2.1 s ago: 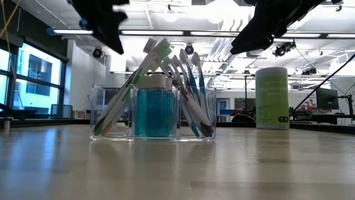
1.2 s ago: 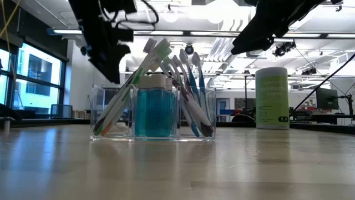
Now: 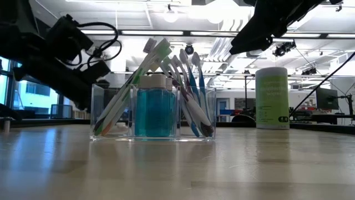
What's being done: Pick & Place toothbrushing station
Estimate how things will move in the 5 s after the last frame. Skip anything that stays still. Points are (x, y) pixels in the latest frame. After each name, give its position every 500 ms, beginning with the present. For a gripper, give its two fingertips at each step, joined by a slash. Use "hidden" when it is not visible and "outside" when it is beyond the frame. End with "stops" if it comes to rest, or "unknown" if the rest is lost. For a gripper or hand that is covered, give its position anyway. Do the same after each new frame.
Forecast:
orange and white toothbrush: (115, 128) (115, 128) (115, 128) (115, 128) (115, 128) (115, 128) (115, 122) (115, 97) (110, 43) hidden hidden
robot's left gripper: (118, 115)/(122, 115) (120, 129)/(125, 130) (115, 109)/(120, 113) (100, 123)/(104, 126) (112, 126)/(117, 128) (117, 132)/(121, 133) (115, 135)/(116, 135) (116, 100)/(117, 101) (97, 36)/(97, 36) outside outside

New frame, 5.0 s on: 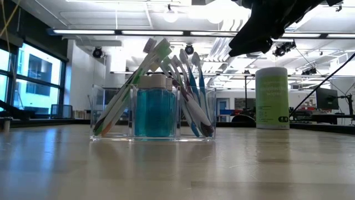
orange and white toothbrush: hidden hidden hidden hidden (244, 8) (236, 18) (240, 15) (244, 12) (247, 9) hidden hidden
robot's right gripper: (229, 47)/(229, 55) (225, 39)/(225, 48) outside/(217, 2) outside/(211, 16) (224, 1)/(216, 18) (220, 13)/(218, 16) (214, 11)/(213, 13) (223, 20)/(223, 20) outside outside outside

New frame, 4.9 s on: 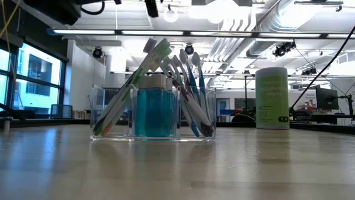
orange and white toothbrush: hidden (246, 2) (242, 3) (198, 12) (169, 31) (146, 52) (123, 73) (121, 84) (124, 88) stops
robot's left gripper: outside outside outside outside outside (109, 21)/(109, 20) (121, 62)/(122, 60) (122, 55)/(120, 48) (110, 9)/(108, 4) (93, 19)/(93, 18) (92, 37)/(92, 37)
robot's right gripper: outside outside outside outside outside outside/(209, 1) outside/(209, 2) outside/(210, 1) outside outside (280, 27)/(280, 27)

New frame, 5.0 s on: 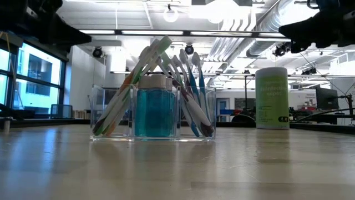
robot's left gripper: (92, 38)/(91, 38) (85, 54)/(85, 54) (83, 50)/(83, 50) (84, 46)/(84, 46) (87, 54)/(87, 53) stops
robot's right gripper: (280, 28)/(280, 28) (282, 33)/(281, 33) (280, 39)/(280, 39) (279, 44)/(279, 44) (278, 59)/(278, 59) (289, 61)/(289, 61) (289, 67)/(289, 67) stops

